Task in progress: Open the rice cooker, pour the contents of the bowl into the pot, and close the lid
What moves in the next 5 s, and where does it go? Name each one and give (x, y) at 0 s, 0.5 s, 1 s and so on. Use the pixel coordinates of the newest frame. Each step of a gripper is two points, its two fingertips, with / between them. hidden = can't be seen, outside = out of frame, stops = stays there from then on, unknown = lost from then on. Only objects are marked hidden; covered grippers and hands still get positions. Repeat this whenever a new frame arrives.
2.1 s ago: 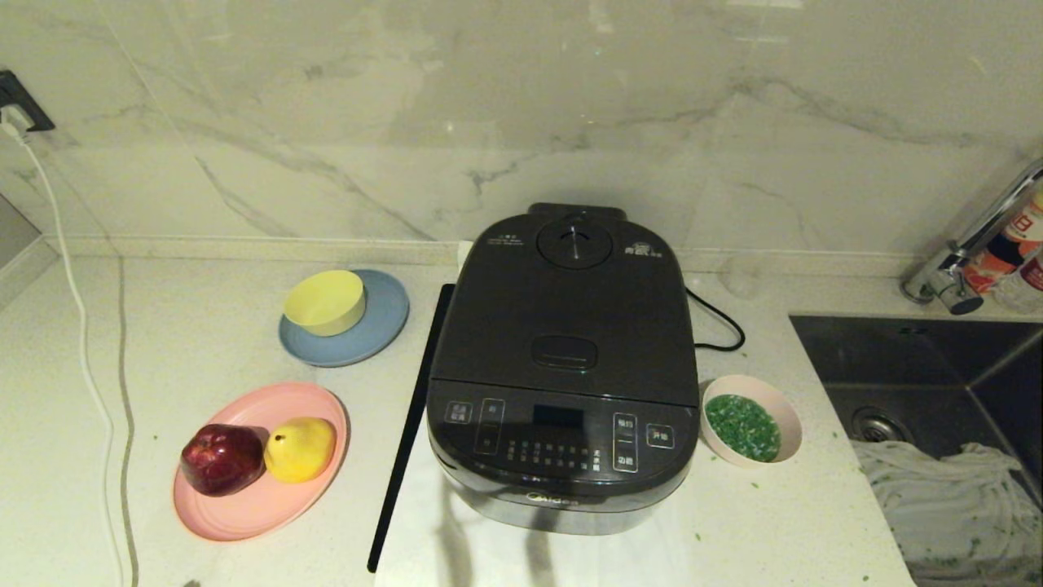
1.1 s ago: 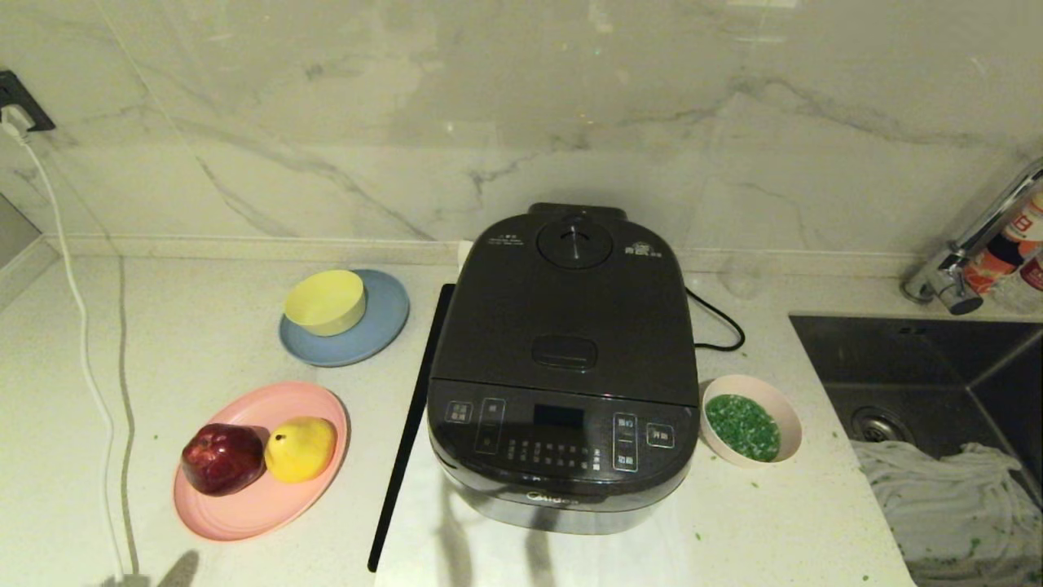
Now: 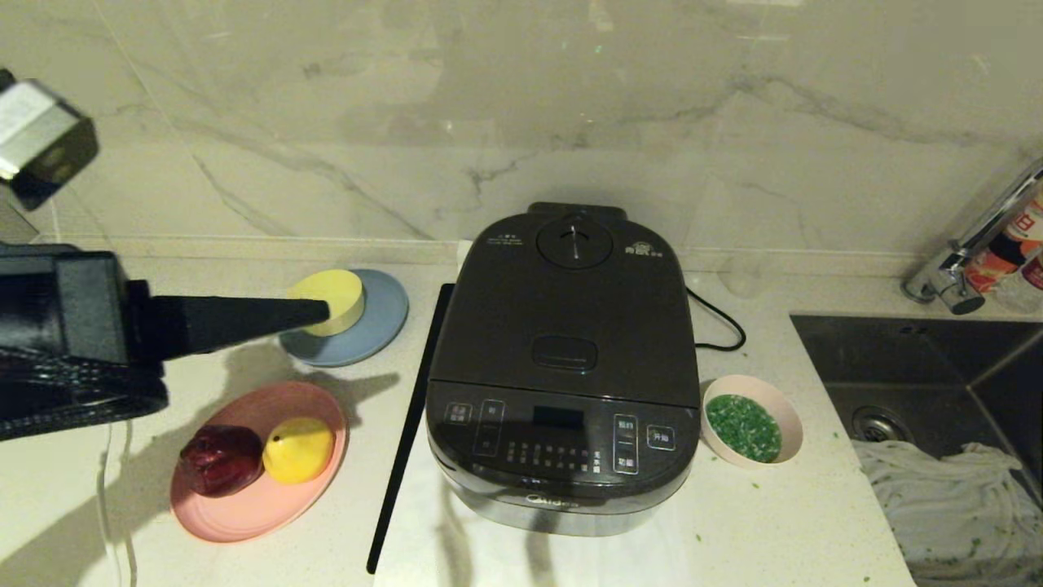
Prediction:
robot's left gripper: (323, 308)/(324, 307) (456, 342)/(457, 342) (520, 373)/(521, 373) (546, 401)/(547, 401) (550, 392)/(551, 392) (570, 359)/(571, 359) (564, 327)/(565, 327) (562, 323)/(563, 323) (546, 329)/(548, 329) (545, 350)/(546, 350) (554, 358)/(556, 358)

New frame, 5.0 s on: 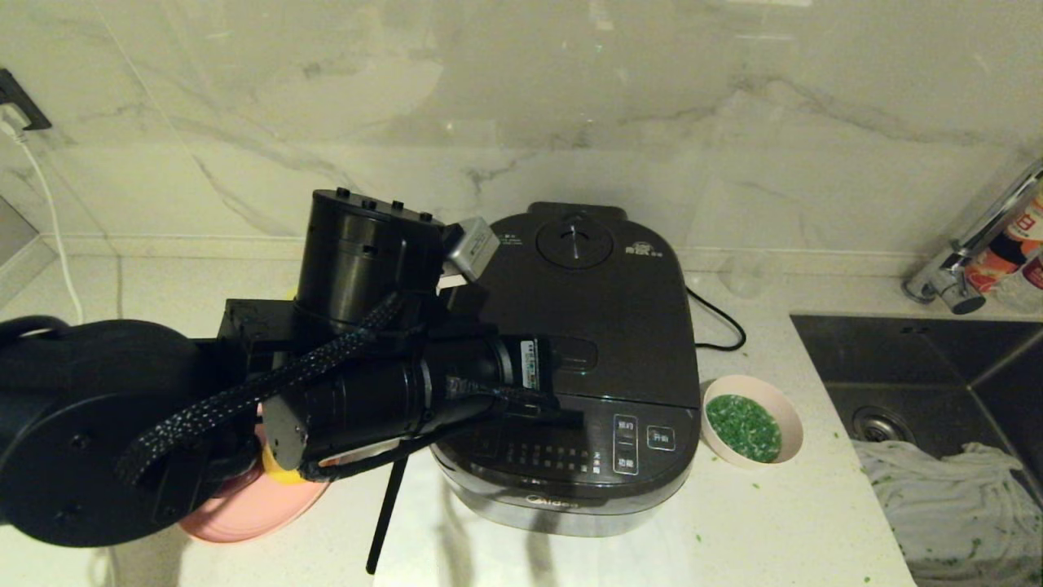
black rice cooker lid: (566, 307) (566, 307) (566, 304) (569, 285) (577, 225) (585, 165) (590, 129) (590, 129) (590, 129) (591, 122) (592, 109)
robot's left gripper: (554, 358)/(556, 358) (555, 366)/(556, 366) (550, 348)/(551, 348) (538, 285)/(539, 285) (487, 165)/(488, 165) (322, 65)/(323, 64) (436, 297)/(438, 298) (517, 203)/(518, 203) (554, 149)/(555, 149) (570, 118)/(572, 118) (568, 113)/(569, 113)

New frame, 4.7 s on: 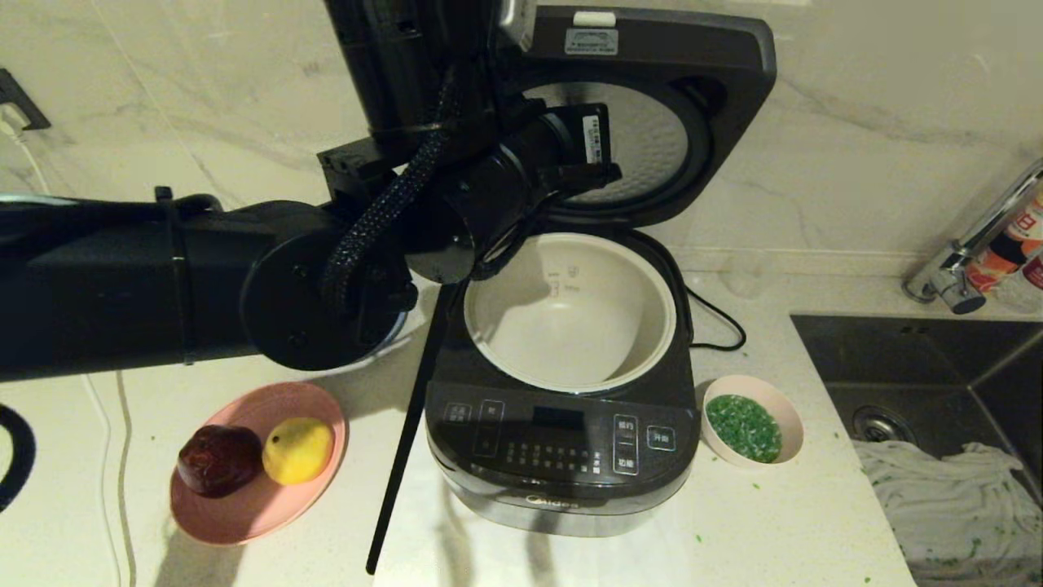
robot's left gripper: (574, 118)/(576, 118) (561, 113)/(563, 113) (567, 114)/(568, 114) (562, 129)/(563, 129) (508, 137)/(509, 137) (220, 222)/(222, 222) outside outside outside stops

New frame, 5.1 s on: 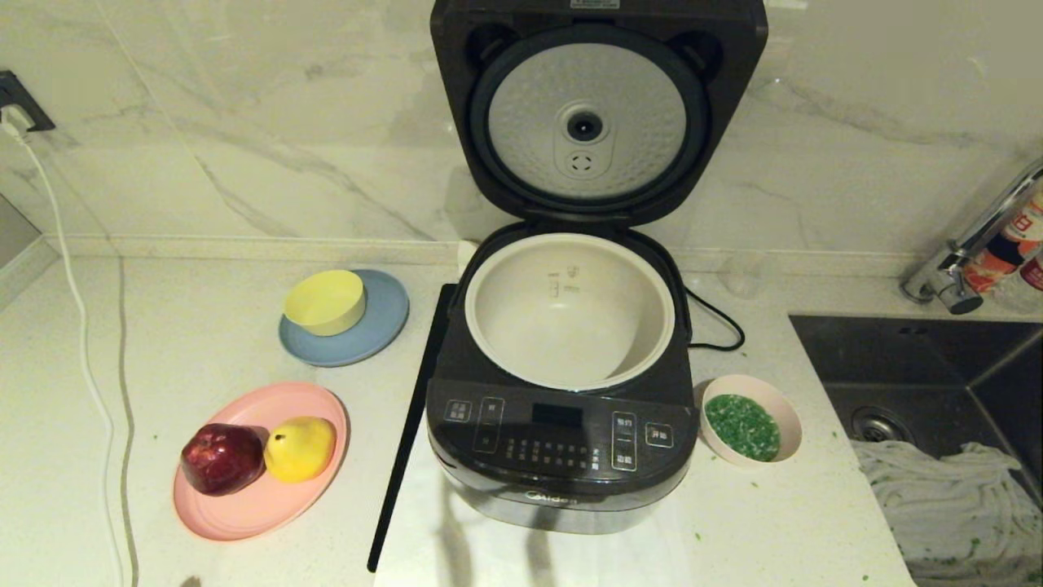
robot's right gripper: outside outside/(613, 324) outside outside (1016, 334)/(1018, 334) (990, 298)/(992, 298) (967, 279)/(969, 279) (975, 274)/(977, 274) (963, 284)/(965, 284) (960, 286)/(962, 286) (958, 276)/(959, 276)

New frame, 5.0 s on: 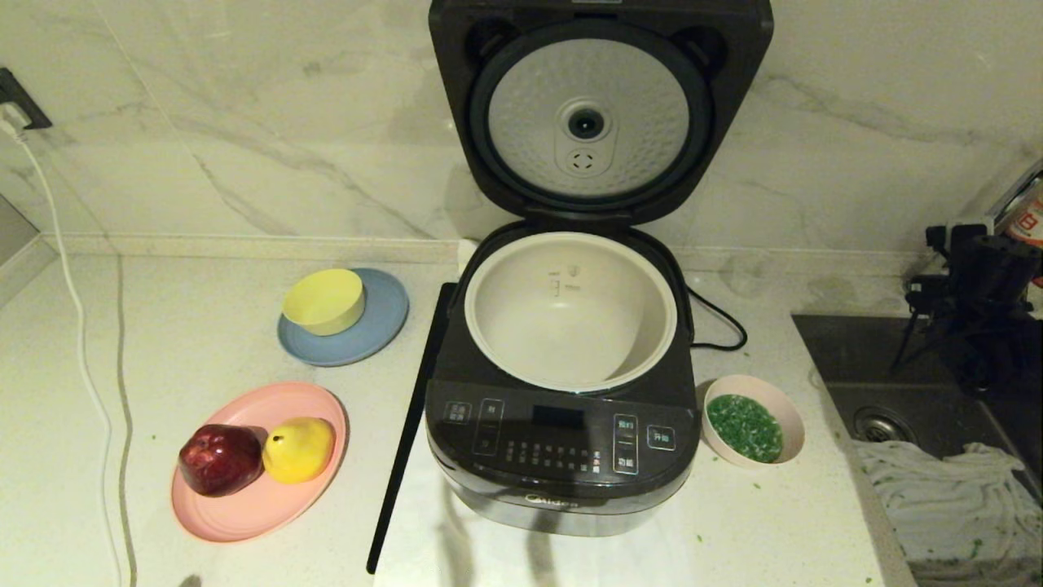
robot's right gripper: (958, 276)/(959, 276) (952, 249)/(954, 249) (953, 257)/(955, 257) (960, 270)/(962, 270) (952, 294)/(953, 294) (951, 283)/(952, 283) (894, 316)/(896, 316) (852, 435)/(854, 435) (803, 460)/(855, 463) (780, 460)/(851, 467) (769, 452)/(846, 460)

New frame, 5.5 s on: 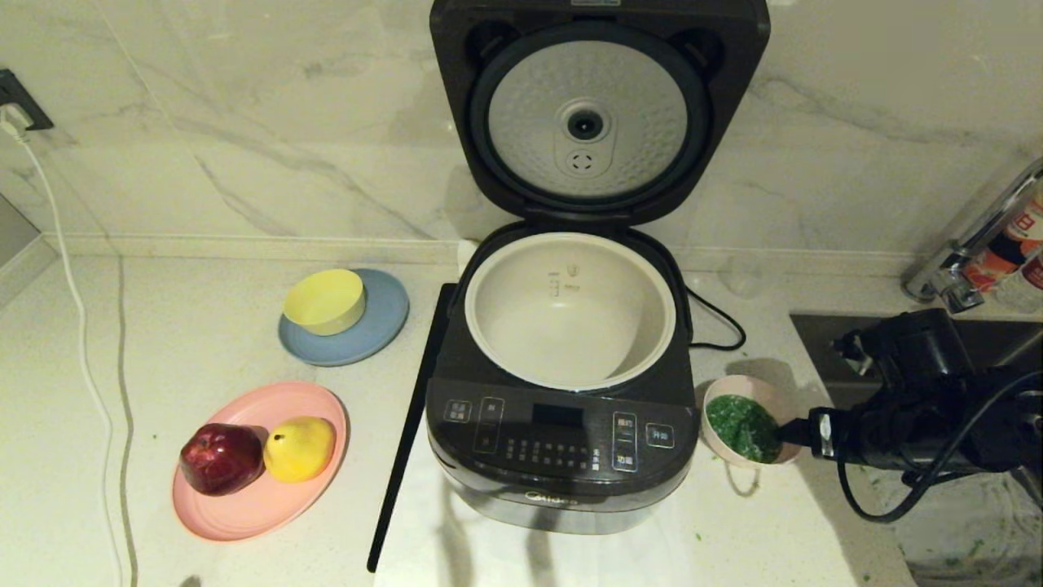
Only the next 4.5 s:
pink bowl of chopped greens: (751, 421) (756, 424) (761, 427) (775, 430) (808, 434) (841, 437) (836, 444) (827, 447) stops
robot's right gripper: (775, 434)/(855, 446) (775, 441)/(854, 455) (777, 447)/(853, 459) (807, 448)/(826, 452) (847, 441)/(850, 442) (890, 441)/(893, 442) (873, 451)/(875, 452) (848, 456)/(877, 466) (831, 455)/(891, 477) (823, 458)/(890, 483)

